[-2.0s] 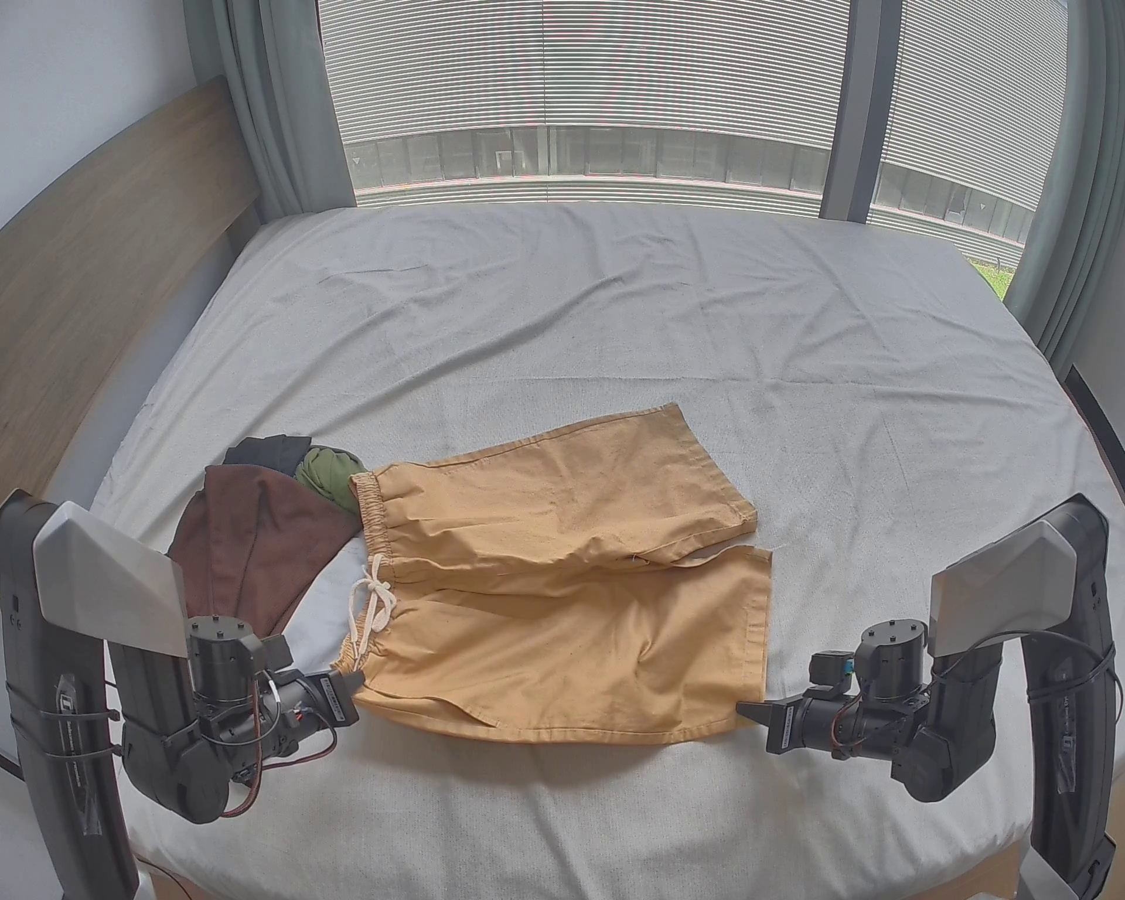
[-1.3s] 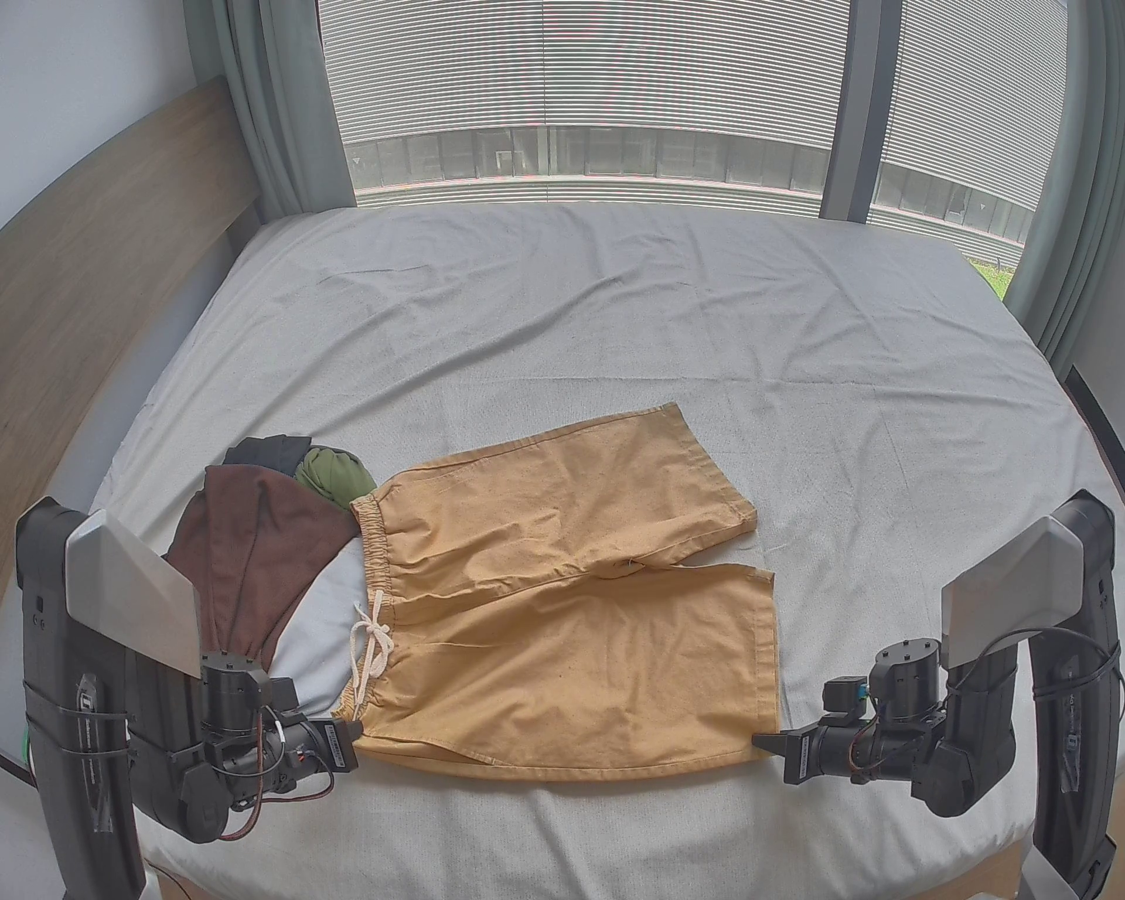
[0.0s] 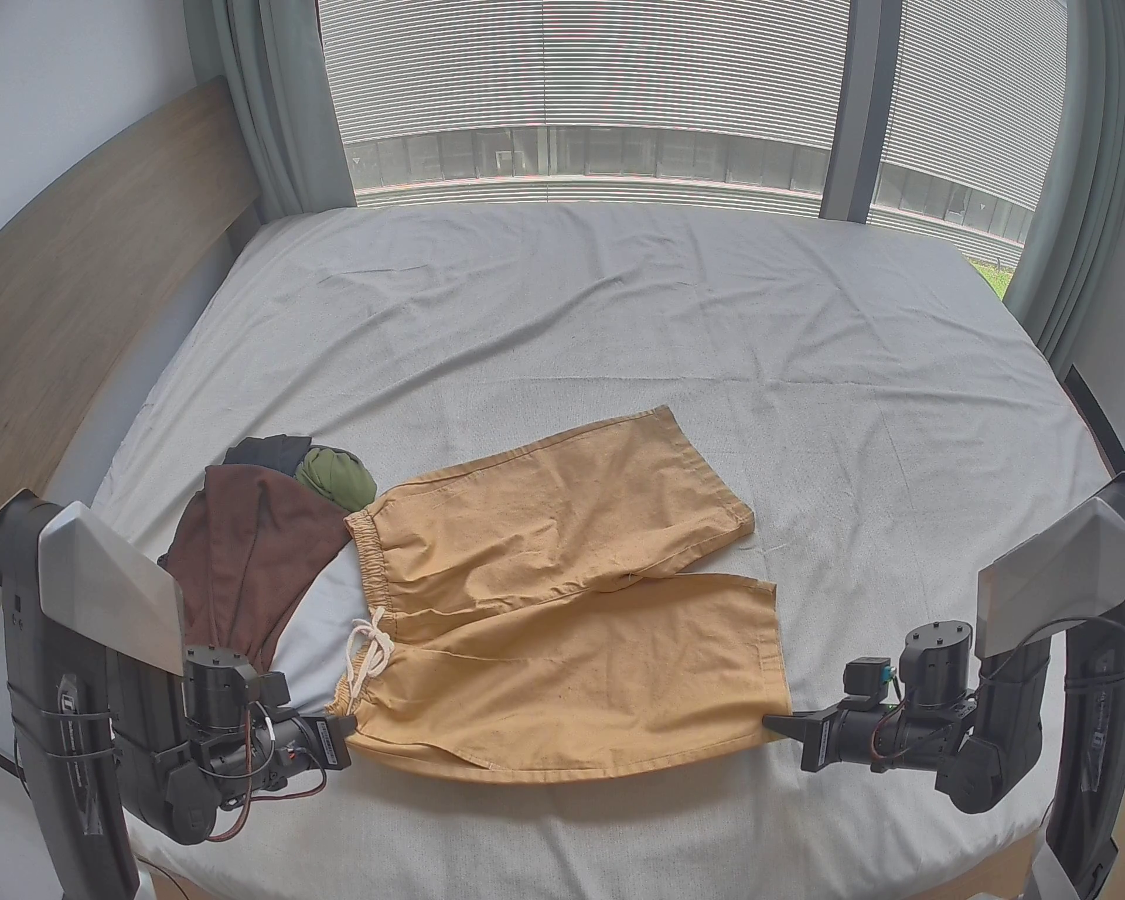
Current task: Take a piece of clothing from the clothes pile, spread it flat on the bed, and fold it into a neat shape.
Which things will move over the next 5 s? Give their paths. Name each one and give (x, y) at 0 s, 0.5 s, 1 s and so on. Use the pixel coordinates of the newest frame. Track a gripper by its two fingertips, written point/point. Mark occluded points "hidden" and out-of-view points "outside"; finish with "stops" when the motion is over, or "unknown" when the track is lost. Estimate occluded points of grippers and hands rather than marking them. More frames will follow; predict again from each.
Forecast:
tan drawstring shorts: (568, 606) (562, 586) (562, 565) (565, 548) (568, 533) (571, 527) (569, 523) (569, 520) stops
robot's left gripper: (348, 721)/(353, 721) (345, 659)/(350, 658) (355, 601)/(360, 599) (364, 582)/(368, 580) (358, 568)/(362, 566) (352, 552)/(356, 549) (339, 542)/(343, 539) (337, 537)/(342, 534) (342, 534)/(346, 531) (338, 531)/(342, 528) (350, 525)/(354, 522)
robot's right gripper: (767, 717)/(770, 716) (764, 651)/(767, 650) (771, 582)/(773, 582) (778, 534)/(780, 534) (790, 493)/(793, 493) (781, 463)/(784, 463) (774, 429)/(776, 429) (761, 399)/(764, 400) (745, 389)/(748, 390) (718, 385)/(721, 385) (718, 383)/(720, 384)

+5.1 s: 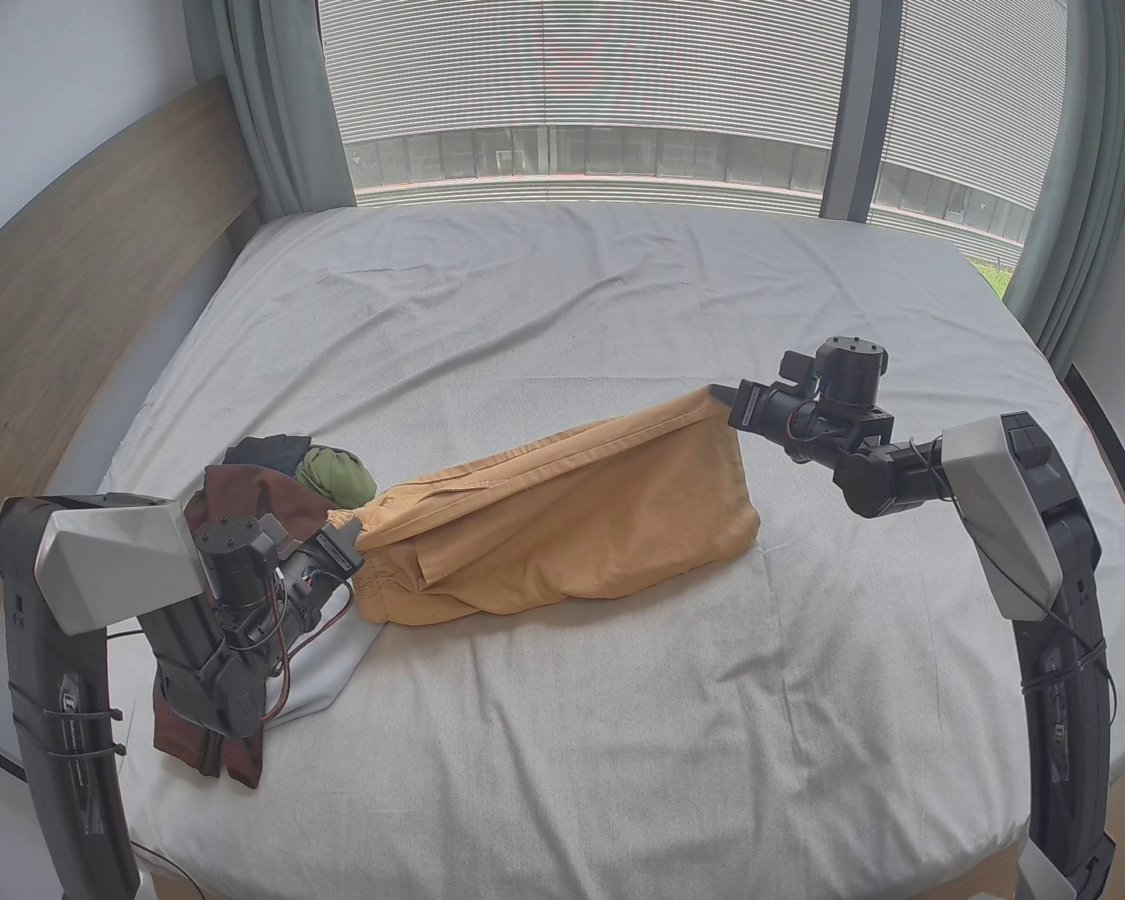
robot's left gripper: (351, 524)/(355, 521) (351, 523)/(362, 515) (310, 521)/(354, 480) (314, 519)/(360, 480) (329, 544)/(383, 517) (335, 558)/(393, 535) stops
robot's right gripper: (716, 384)/(719, 385) (707, 382)/(713, 383) (670, 414)/(724, 426) (668, 383)/(726, 397) (703, 456)/(761, 468) (703, 525)/(760, 537) (695, 549)/(750, 562) (682, 528)/(735, 545) (658, 509)/(710, 528) (655, 507)/(705, 526) (677, 520)/(680, 521)

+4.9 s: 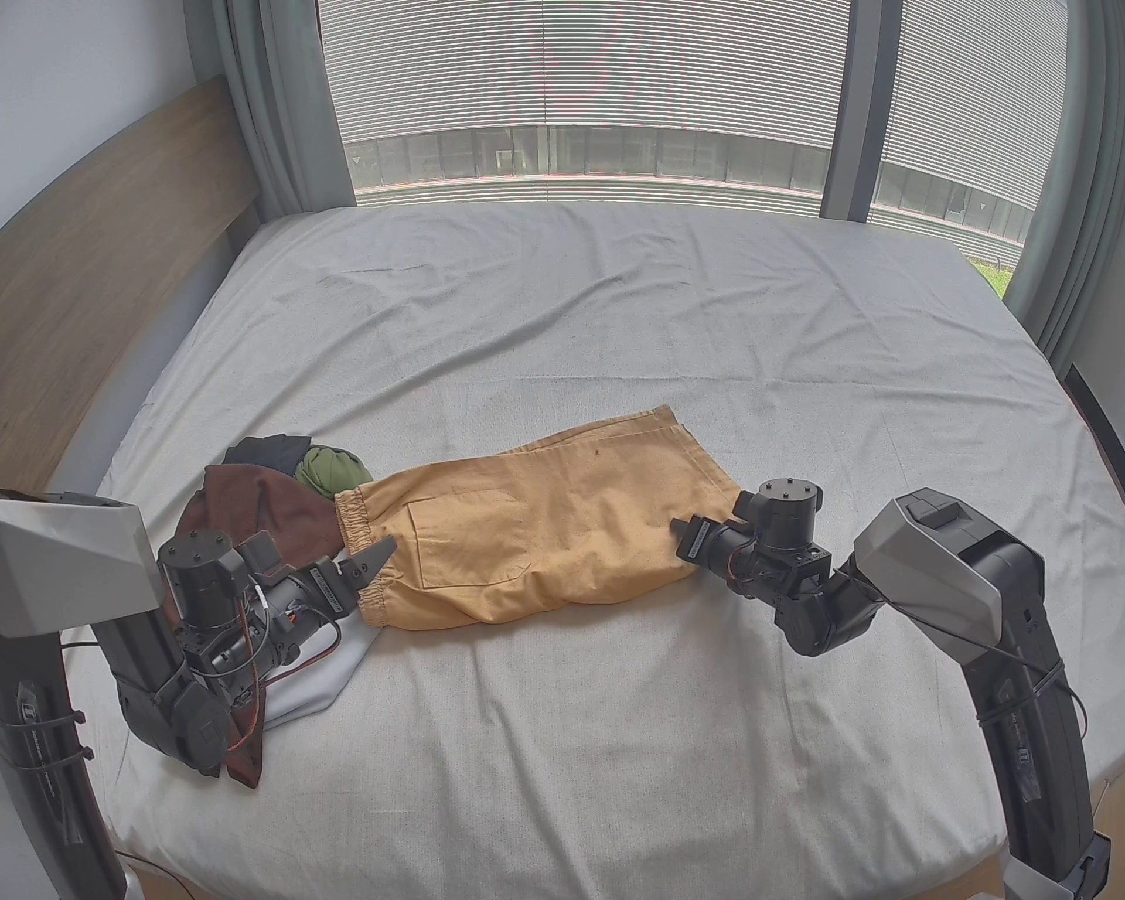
tan drawstring shorts: (550, 524) (557, 536) (577, 559) (607, 593) (628, 614) (642, 630) stops
robot's left gripper: (335, 564)/(391, 540) (333, 564)/(388, 540) (328, 561)/(382, 537) (326, 560)/(380, 535) (326, 559)/(381, 535) (344, 583)/(400, 562) (360, 612)/(417, 593) (372, 630)/(430, 613) (392, 643)/(450, 627) (417, 664)/(474, 647) (442, 667)/(496, 640)
robot's right gripper: (675, 518)/(678, 519) (691, 534)/(694, 535) (714, 581)/(717, 582) (745, 629)/(749, 630) (781, 663)/(784, 664) (760, 682)/(804, 684) (722, 739)/(782, 730) (685, 760)/(746, 740) (679, 659)/(737, 649) (701, 624)/(756, 620) (700, 623)/(755, 619)

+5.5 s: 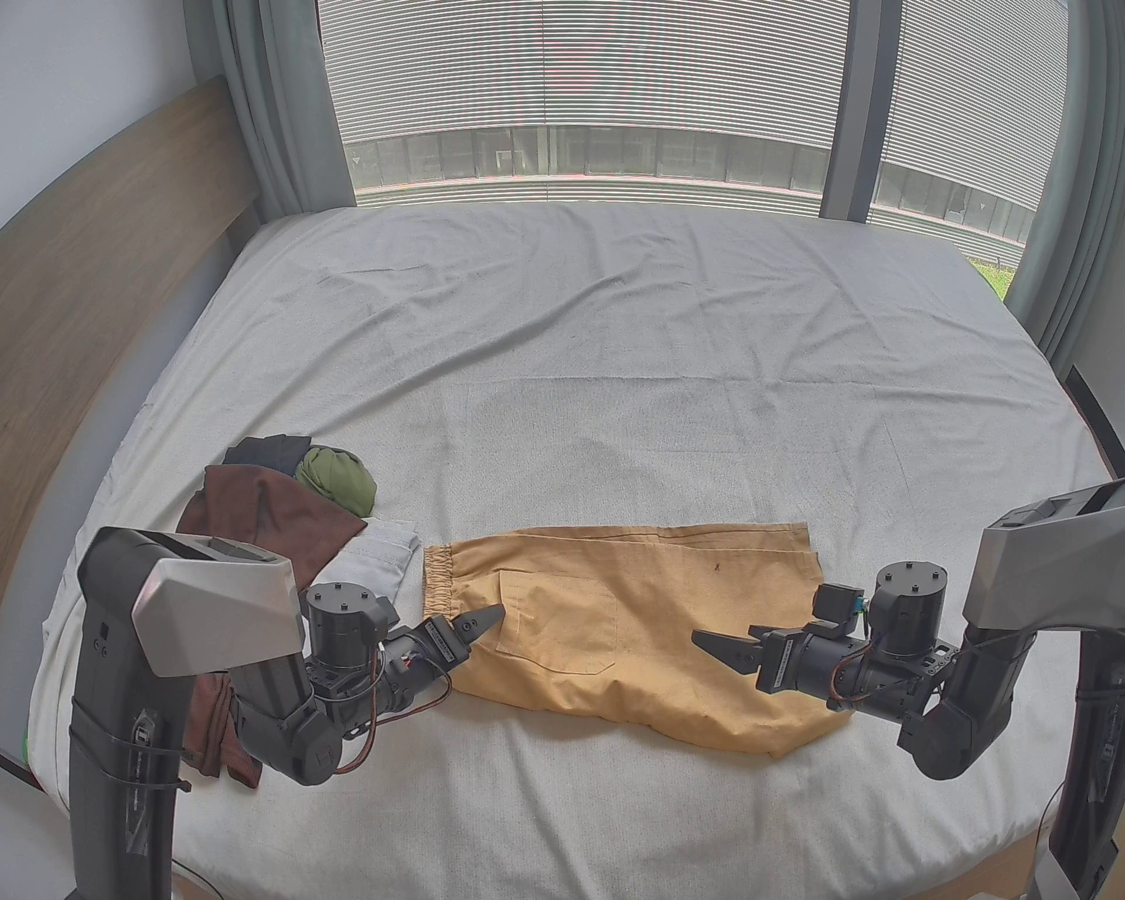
tan drawstring shorts: (645, 631) (645, 631) (642, 633) (612, 646) (578, 656) (569, 659) (596, 657) (614, 657) (632, 656) (648, 657) (660, 660)
robot's left gripper: (451, 643)/(500, 609) (452, 633)/(499, 599) (456, 627)/(466, 620) (419, 648)/(430, 644) (372, 637)/(383, 633) (364, 629)/(376, 625) (446, 594)/(459, 591) (515, 594)/(529, 592) (553, 597)/(566, 593) (611, 587)/(625, 583) (658, 614)/(672, 611)
robot's right gripper: (697, 628)/(753, 623) (697, 630)/(753, 625) (694, 636)/(749, 630) (687, 647)/(743, 639) (678, 661)/(734, 652) (674, 662)/(731, 653) (679, 646)/(736, 638) (693, 624)/(749, 618) (708, 604)/(763, 600) (718, 591)/(772, 588) (729, 576)/(781, 576)

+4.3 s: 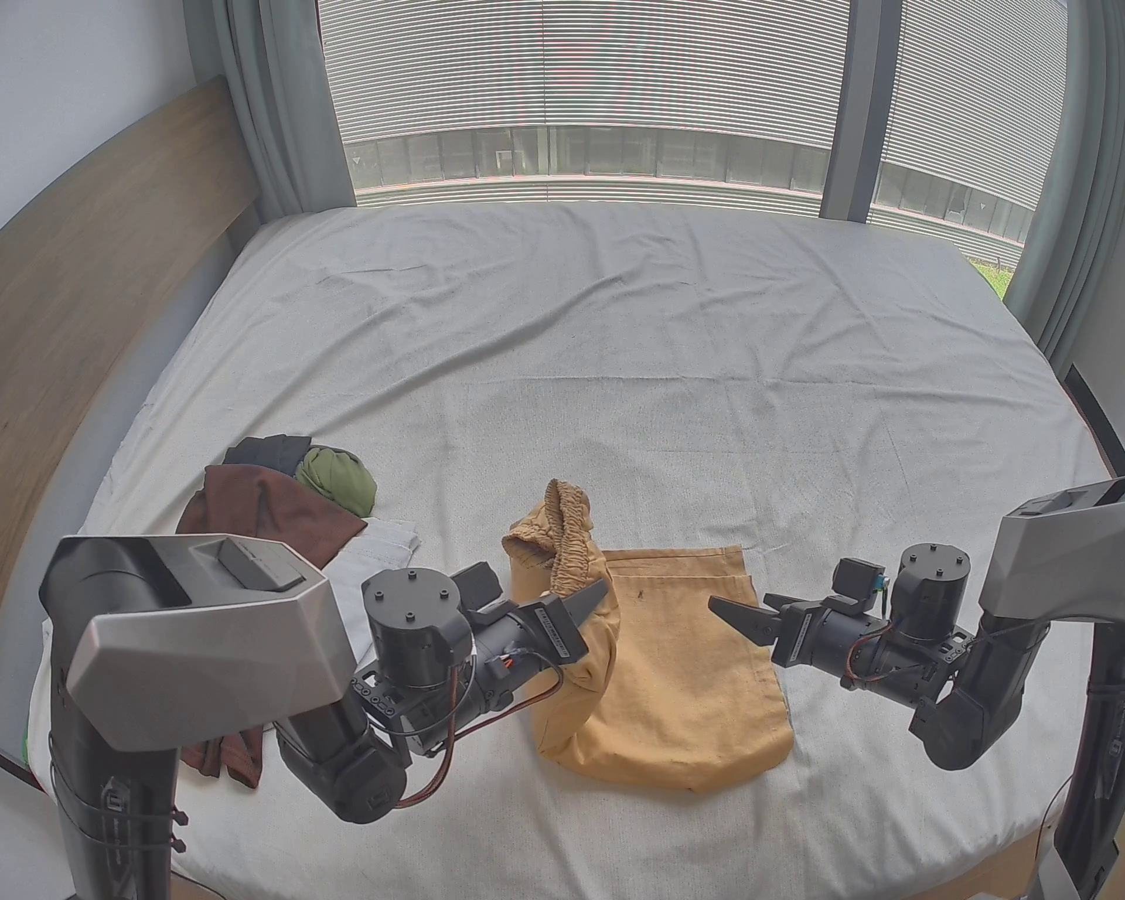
tan drawstring shorts: (643, 656) (655, 659) (664, 662) (668, 668) stops
robot's left gripper: (587, 587)/(601, 583) (642, 599)/(656, 596) (661, 629)/(676, 626) (648, 637)/(703, 627) (632, 641)/(706, 628) (509, 636)/(574, 614) (438, 639)/(502, 620) (388, 627)/(453, 614) (388, 639)/(455, 630) stops
robot's right gripper: (715, 595)/(768, 592) (722, 584)/(776, 582) (734, 567)/(786, 568) (732, 566)/(785, 567) (729, 576)/(782, 577) (721, 612)/(776, 610) (712, 632)/(768, 625) (719, 663)/(776, 652) (731, 681)/(787, 671) (729, 711)/(786, 697) (709, 725)/(766, 711)

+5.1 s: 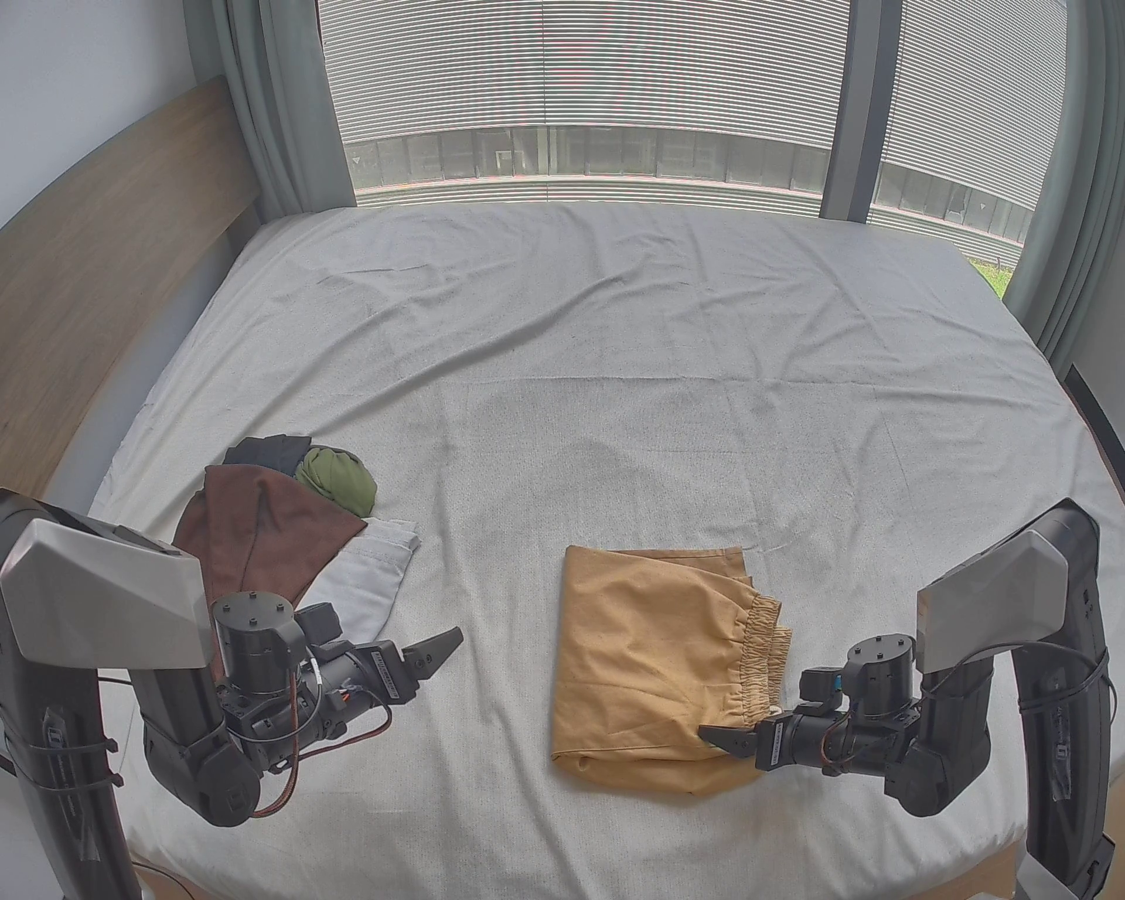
tan drawstring shorts: (670, 671) (670, 671) (663, 664) (652, 645) (640, 613) (629, 567) (618, 503) (599, 456) (596, 436) (592, 406) (601, 480)
robot's left gripper: (391, 642)/(458, 633) (389, 643)/(456, 634) (372, 631)/(439, 622) (357, 617)/(426, 610) (359, 617)/(427, 610) (360, 618)/(428, 612) stops
robot's right gripper: (703, 726)/(760, 712) (696, 725)/(750, 711) (709, 704)/(716, 702) (687, 652)/(695, 650) (675, 590)/(682, 588) (662, 524)/(669, 524) (650, 450)/(657, 451) (628, 403)/(636, 404) (615, 399)/(622, 401) (615, 363)/(622, 365) (631, 478)/(638, 479)

